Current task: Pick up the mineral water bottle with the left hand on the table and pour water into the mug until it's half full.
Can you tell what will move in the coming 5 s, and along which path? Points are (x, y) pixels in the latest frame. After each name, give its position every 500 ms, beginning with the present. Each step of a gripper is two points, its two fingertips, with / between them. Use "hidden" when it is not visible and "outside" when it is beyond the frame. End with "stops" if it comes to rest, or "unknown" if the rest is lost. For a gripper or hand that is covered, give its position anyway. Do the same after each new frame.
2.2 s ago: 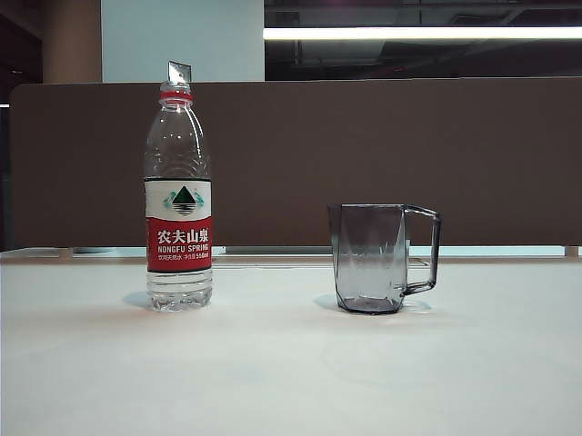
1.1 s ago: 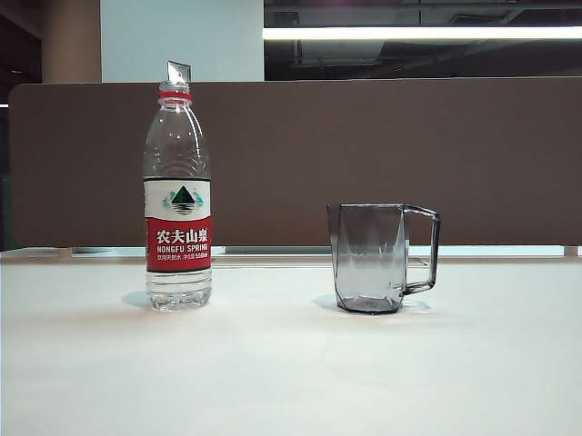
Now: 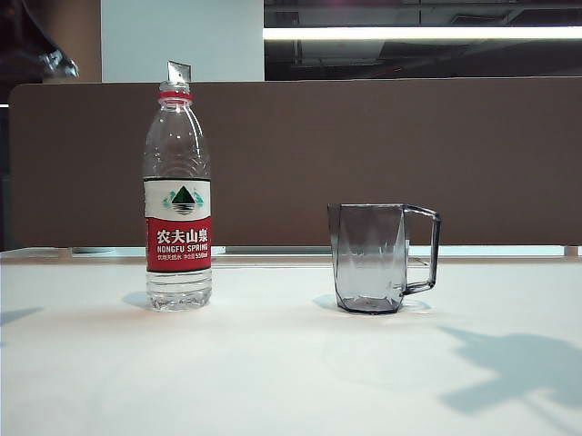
clear water bottle with red label: (178, 200) (178, 200) (178, 200) (178, 200) (178, 200) (178, 200) (180, 200) (184, 201) (210, 181) (257, 160) (277, 181)
robot's left gripper: (70, 72)/(74, 70) (55, 114)/(124, 93) (105, 117)/(166, 105) (123, 152)/(183, 145) (143, 195)/(202, 190) (174, 208)/(232, 203) (186, 217)/(222, 213) (192, 216)/(217, 213) (201, 204)/(226, 201) (261, 179)/(282, 185) (280, 189)/(298, 201)

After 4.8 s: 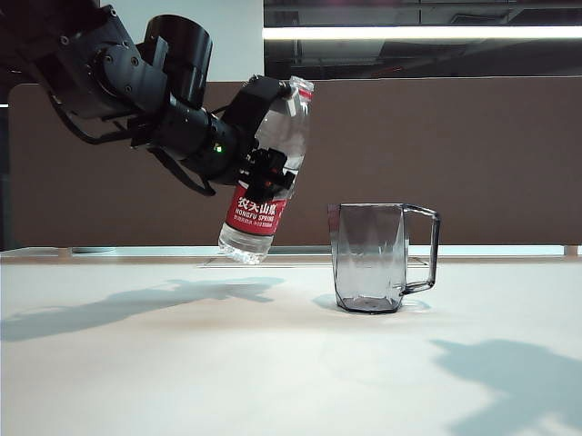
clear water bottle with red label: (270, 174) (288, 193) (293, 197) (291, 201) (292, 200) (290, 198) (292, 188) stops
robot's left gripper: (274, 184)/(293, 193) (302, 199)/(317, 216) (304, 202)/(314, 224) (296, 206)/(305, 228) (299, 198)/(304, 223) (299, 196)/(302, 223) (300, 185)/(303, 212) stops

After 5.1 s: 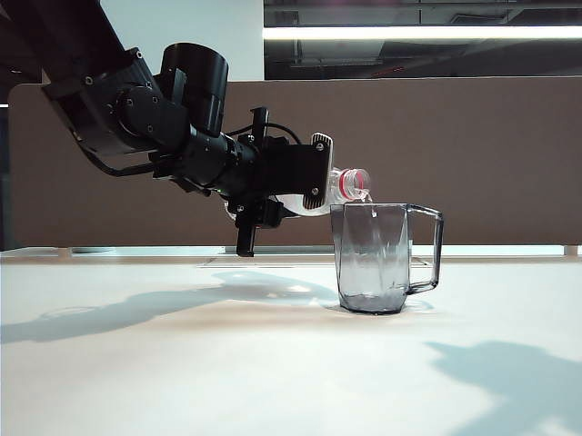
clear water bottle with red label: (292, 191) (292, 190) (292, 189) (293, 185) (293, 183) (293, 183) (293, 183) (293, 183) (293, 183) (294, 182) (286, 135)
robot's left gripper: (303, 185)/(300, 213) (303, 183)/(300, 211) (303, 183)/(300, 211) (304, 179)/(300, 207) (304, 178)/(300, 206) (304, 178)/(300, 206) (304, 176)/(300, 205) (304, 176)/(300, 205) (304, 176)/(300, 204) (304, 176)/(302, 204) (294, 144)/(304, 167)

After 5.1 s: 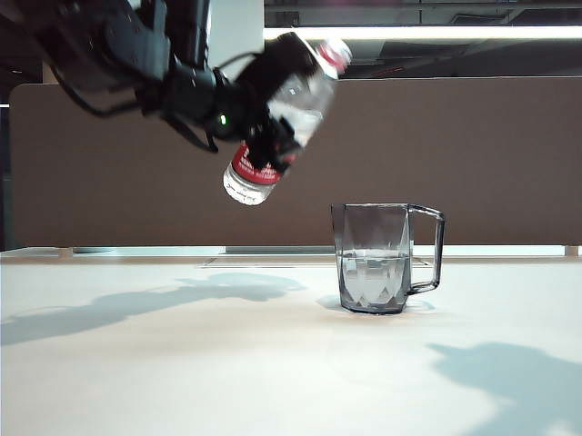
clear water bottle with red label: (285, 125) (235, 125) (165, 175) (143, 194) (146, 198) stops
robot's left gripper: (288, 130)/(301, 150) (240, 140)/(261, 145) (170, 193)/(195, 192) (153, 212)/(179, 212) (154, 212)/(180, 211) (140, 214)/(195, 210) (116, 171)/(174, 162) (65, 134)/(66, 133) (34, 211)/(37, 210) (76, 64)/(79, 62) outside
robot's right gripper: outside outside outside outside outside outside outside outside (506, 21)/(506, 21) (514, 55)/(514, 55) (514, 56)/(514, 56)

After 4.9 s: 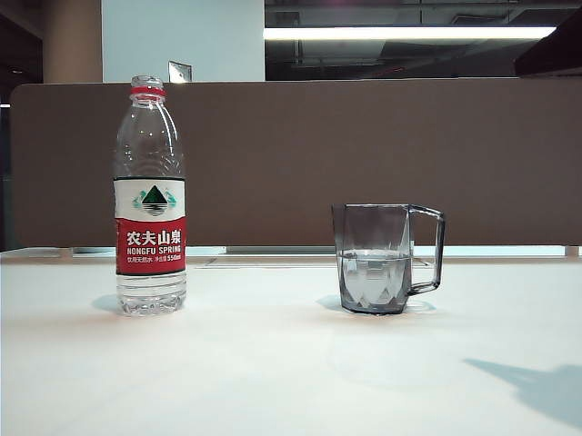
robot's right gripper: (514, 55)/(514, 55) (514, 56)/(514, 56) (514, 56)/(514, 56) (514, 56)/(514, 56) (514, 56)/(514, 56) (514, 56)/(514, 56) (514, 56)/(514, 56) (515, 58)/(515, 58) outside outside outside

